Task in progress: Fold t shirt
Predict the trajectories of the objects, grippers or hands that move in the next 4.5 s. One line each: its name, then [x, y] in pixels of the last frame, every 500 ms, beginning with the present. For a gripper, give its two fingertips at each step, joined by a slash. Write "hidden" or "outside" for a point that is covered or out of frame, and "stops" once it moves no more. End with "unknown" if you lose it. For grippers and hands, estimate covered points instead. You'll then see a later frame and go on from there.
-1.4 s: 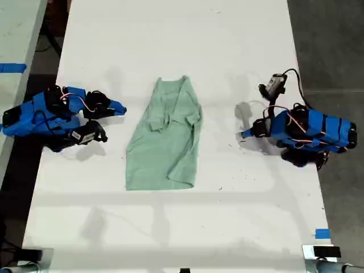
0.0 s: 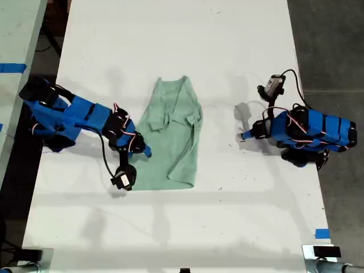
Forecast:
robot's left gripper: [136, 156]/[147, 157] [130, 160]/[136, 159] [133, 154]/[133, 154] [165, 147]/[166, 147] [178, 147]/[187, 149] [166, 149]/[175, 151] [155, 141]/[164, 143] [160, 146]/[168, 149] [164, 145]/[170, 142] [130, 141]/[134, 139]

